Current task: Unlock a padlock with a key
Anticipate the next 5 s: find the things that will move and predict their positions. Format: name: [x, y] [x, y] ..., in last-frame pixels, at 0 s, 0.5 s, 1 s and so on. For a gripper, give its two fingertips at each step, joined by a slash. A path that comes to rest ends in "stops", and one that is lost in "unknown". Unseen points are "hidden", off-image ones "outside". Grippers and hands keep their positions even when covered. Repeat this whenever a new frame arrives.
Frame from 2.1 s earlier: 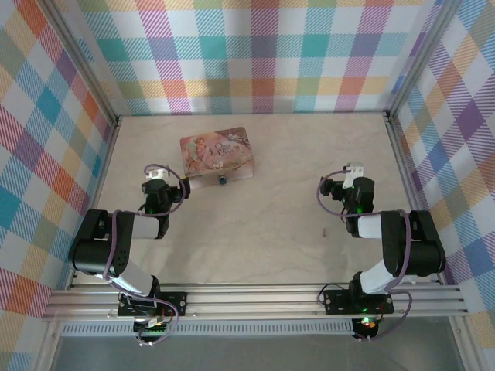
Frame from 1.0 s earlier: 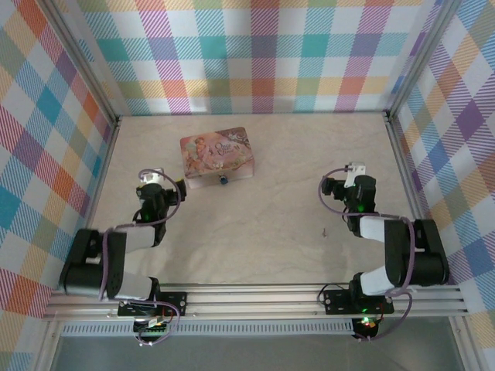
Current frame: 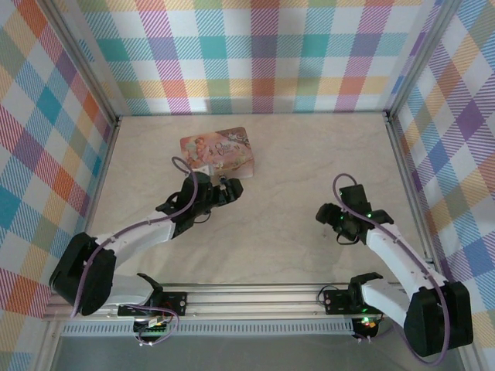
small metal key: [324, 232] hidden hidden hidden hidden [309, 205] [299, 194] [296, 198] [291, 196] [286, 188] [287, 189]
robot's left gripper: [216, 187]/[238, 181] [227, 184]/[250, 178] [227, 182]/[250, 177] [226, 183]/[249, 178] [228, 185]/[250, 179] [259, 175]/[275, 172] [290, 181]/[302, 181] [297, 185]/[301, 185] [293, 184]/[293, 184] [287, 173]/[287, 174] [289, 177]/[289, 177]
robot's right gripper: [325, 214]/[344, 224] [323, 227]/[334, 232] [326, 231]/[332, 233] [328, 231]/[329, 232] [326, 227]/[326, 227] [315, 203]/[315, 203] [305, 194]/[305, 194] [301, 194]/[301, 194] [298, 194]/[303, 196] [293, 190]/[299, 188] [288, 187]/[291, 185]

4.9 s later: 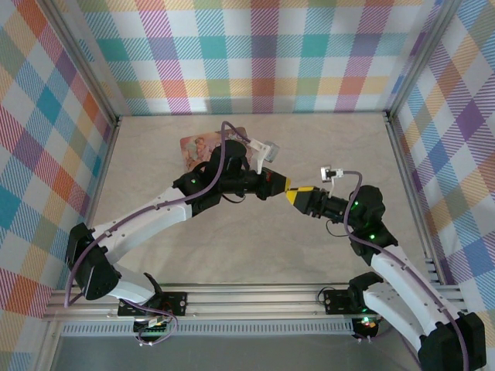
small metal key: [287, 189] [286, 189] [286, 190] [287, 193] [290, 197] [293, 201] [297, 203] [306, 201] [315, 201] [307, 201] [291, 200]
small blue padlock: hidden hidden hidden hidden hidden [224, 179] [222, 180] [229, 189] hidden hidden hidden
pink illustrated tin box: [217, 157] [217, 157] [217, 157] [217, 157] [217, 157] [217, 157] [218, 157] [231, 165] [249, 178] [256, 184] [256, 184]
robot's left gripper: [289, 177]/[289, 177] [289, 177]/[289, 177] [287, 175]/[288, 175] [248, 158]/[265, 161] [231, 155]/[257, 158] [240, 149]/[265, 154] [243, 153]/[267, 159] [254, 169]/[278, 178] [270, 189]/[294, 202] [273, 190]/[298, 202] [233, 192]/[258, 202]
robot's right gripper: [289, 188]/[293, 185] [287, 186]/[288, 185] [288, 186]/[288, 186] [293, 196]/[293, 196] [297, 200]/[297, 200] [299, 202]/[299, 202] [300, 204]/[300, 204] [311, 204]/[311, 204] [323, 203]/[323, 203] [320, 203]/[320, 203] [299, 199]/[299, 199]

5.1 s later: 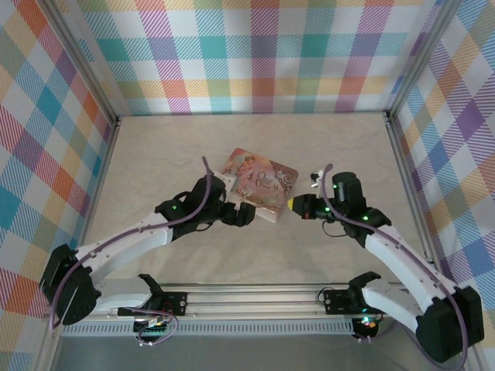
small metal key: [288, 199] [273, 196] [263, 189] [263, 189] [263, 189] [263, 188] [263, 188] [264, 187] [265, 185] [266, 187] [268, 196]
robot's left gripper: [226, 195]/[251, 205] [201, 199]/[226, 199] [204, 200]/[228, 200] [220, 202]/[238, 203] [230, 200]/[246, 201] [237, 201]/[249, 202] [241, 201]/[251, 202] [245, 200]/[252, 201] [248, 200]/[254, 200] [249, 199]/[254, 200] [253, 200]/[257, 199]
robot's right gripper: [292, 199]/[292, 199] [273, 195]/[273, 195] [266, 189]/[266, 189] [266, 189]/[266, 189] [266, 189]/[266, 189] [266, 189]/[266, 189] [266, 189]/[266, 189] [267, 187]/[267, 188] [268, 187]/[268, 187] [268, 186]/[268, 186] [274, 185]/[274, 185]

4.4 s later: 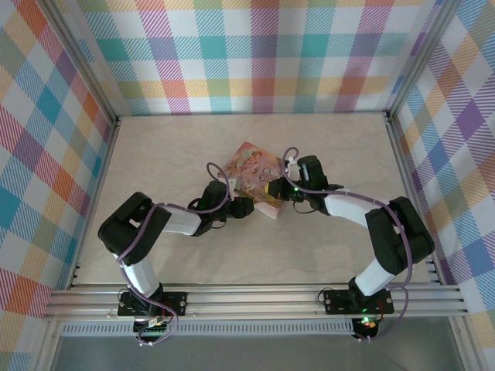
small metal key: [265, 185] [268, 194] [270, 202] [272, 209] [272, 212] [271, 211] [270, 210] stops
pink illustrated tin box: [258, 180] [263, 179] [267, 178] [270, 178] [271, 180] [271, 181] [270, 180] stops
robot's left gripper: [249, 199]/[255, 200] [252, 200]/[257, 199] [259, 196]/[263, 195] [261, 195]/[264, 193] [262, 198]/[266, 196] stops
robot's right gripper: [268, 186]/[268, 186] [272, 188]/[272, 188] [279, 196]/[279, 196] [278, 212]/[278, 212] [276, 212]/[276, 212] [275, 210]/[276, 210] [275, 208]/[275, 207] stops

